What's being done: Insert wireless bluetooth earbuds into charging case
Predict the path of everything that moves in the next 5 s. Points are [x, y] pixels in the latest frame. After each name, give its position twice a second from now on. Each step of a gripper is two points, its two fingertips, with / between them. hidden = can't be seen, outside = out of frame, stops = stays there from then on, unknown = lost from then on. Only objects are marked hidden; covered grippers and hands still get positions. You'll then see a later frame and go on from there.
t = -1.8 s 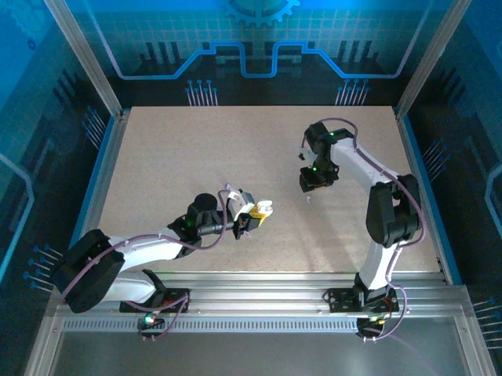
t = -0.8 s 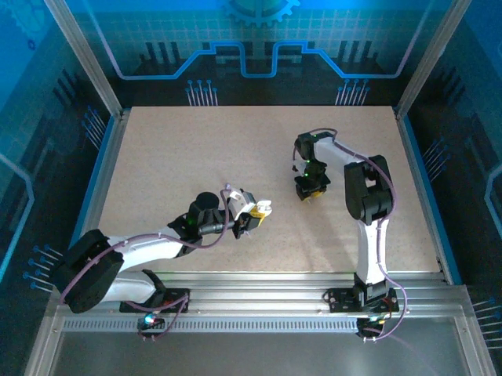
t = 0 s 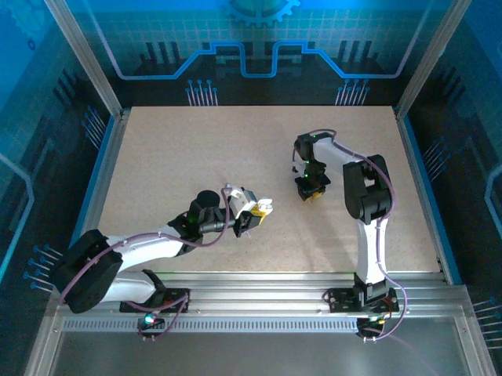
white charging case: [265, 206] [266, 205] [267, 208] [271, 205] [275, 203] [275, 197] [276, 191] [276, 189] stops
robot's left gripper: [262, 208]/[265, 213] [263, 207]/[266, 212] [265, 209]/[267, 213] [268, 206]/[271, 210] [274, 204]/[277, 207] [276, 198]/[279, 201] [277, 193]/[280, 197] stops
robot's right gripper: [309, 200]/[315, 198] [310, 200]/[314, 198] [302, 199]/[306, 198] [298, 192]/[301, 192] [292, 184]/[295, 185] [284, 184]/[287, 185] stops

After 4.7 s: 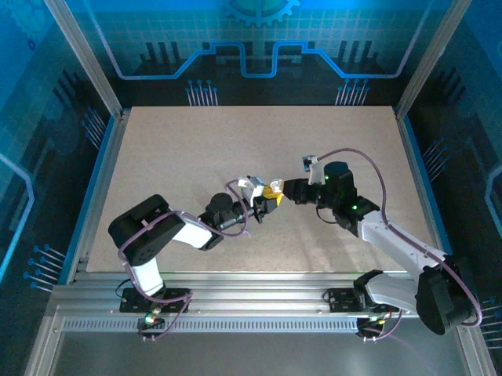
white charging case: [277, 186] [277, 186] [278, 185] [279, 187] [281, 198] [282, 206] [282, 208] [282, 209] [282, 211] [283, 207] [285, 203]
white earbud: [278, 186] [279, 185] [280, 185] [281, 187] [283, 200] [284, 209] [284, 210] [284, 210] hidden hidden hidden
robot's left gripper: [278, 190]/[280, 193] [278, 190]/[280, 193] [278, 190]/[280, 193] [280, 189]/[282, 193] [281, 201]/[283, 206] [280, 209]/[281, 215] [280, 208]/[281, 214] [280, 209]/[281, 215] [280, 209]/[281, 215] [280, 210]/[281, 216] [280, 205]/[282, 221]
robot's right gripper: [284, 184]/[288, 184] [283, 185]/[288, 185] [283, 184]/[290, 184] [292, 182]/[301, 180] [299, 209]/[312, 192] [292, 218]/[299, 199] [288, 219]/[290, 202] [287, 219]/[288, 203] [288, 218]/[289, 203] [286, 215]/[287, 205] [286, 212]/[287, 208]

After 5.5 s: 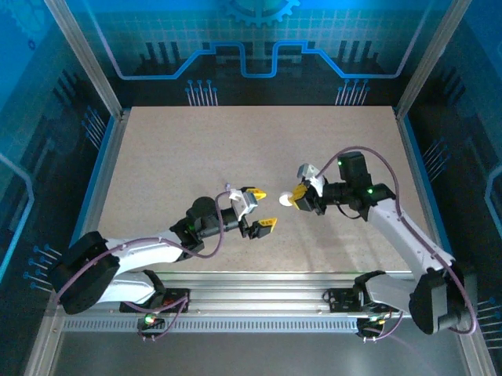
white charging case: [287, 199] [300, 182] [315, 179] [323, 182] [325, 183] [328, 184] [328, 184] [328, 184] hidden hidden hidden
robot's left gripper: [265, 195]/[276, 218] [247, 194]/[264, 213] [244, 195]/[262, 212] [244, 196]/[261, 213] [244, 196]/[261, 213] [244, 196]/[261, 213] [238, 192]/[256, 208] [203, 185]/[226, 191] [198, 209]/[220, 202] [199, 221]/[217, 210] [206, 221]/[223, 208]
robot's right gripper: [293, 198]/[294, 195] [305, 181]/[308, 179] [318, 178]/[322, 177] [325, 180]/[328, 179] [326, 182]/[330, 182] [329, 182]/[338, 183] [329, 176]/[339, 177] [292, 182]/[304, 180] [278, 196]/[292, 195] [276, 196]/[290, 196] [283, 196]/[297, 196]

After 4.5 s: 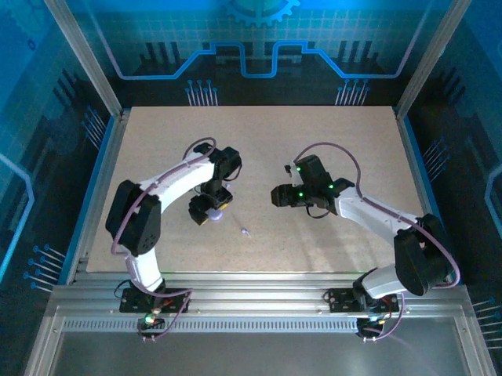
purple charging case: [215, 213] [215, 213] [215, 213] [215, 213] [215, 213] [215, 214] [213, 213] hidden hidden [240, 216] [244, 219]
robot's left gripper: [200, 222]/[218, 211] [207, 221]/[224, 208] [206, 225]/[221, 211] [206, 222]/[220, 208] [206, 222]/[220, 209] [208, 221]/[218, 211] [206, 219]/[217, 211] [208, 205]/[220, 202] [223, 205]/[234, 212] [235, 210]/[240, 223] [240, 212]/[244, 225]
robot's right gripper: [276, 196]/[290, 196] [283, 196]/[297, 196] [284, 196]/[298, 196] [284, 196]/[298, 196] [285, 194]/[299, 194] [286, 195]/[300, 195] [288, 195]/[302, 195] [286, 196]/[299, 195] [285, 195]/[295, 194] [279, 200]/[288, 202] [260, 209]/[267, 212]

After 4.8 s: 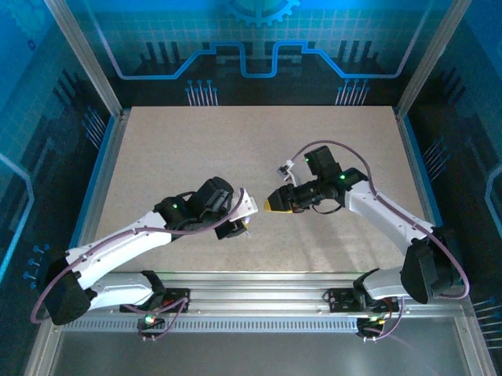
purple charging case: [244, 219] [245, 219] [246, 219] [246, 218] [250, 215] [264, 205] [278, 213] [275, 228] [267, 230] stops
robot's left gripper: [238, 212]/[242, 225] [241, 212]/[245, 225] [241, 211]/[245, 225] [240, 211]/[244, 224] [237, 202]/[247, 225] [242, 207]/[250, 229] [252, 216]/[254, 238] [256, 220]/[255, 242] [262, 223]/[261, 242] [264, 228]/[263, 238] [264, 227]/[264, 233]
robot's right gripper: [267, 207]/[274, 210] [253, 210]/[260, 213] [247, 213]/[252, 215] [246, 214]/[249, 215] [248, 211]/[250, 212] [268, 204]/[270, 203] [284, 214]/[284, 210] [281, 229]/[281, 224] [273, 230]/[273, 226] [271, 232]/[270, 227] [274, 236]/[274, 223]

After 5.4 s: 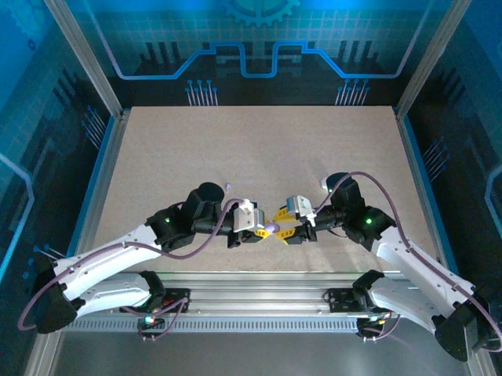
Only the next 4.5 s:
robot's left gripper: [268, 226]/[268, 232] [266, 218]/[267, 239] [261, 221]/[261, 242] [263, 227]/[263, 241] [264, 226]/[264, 241] [265, 226]/[265, 239] [266, 228]/[266, 235] stops

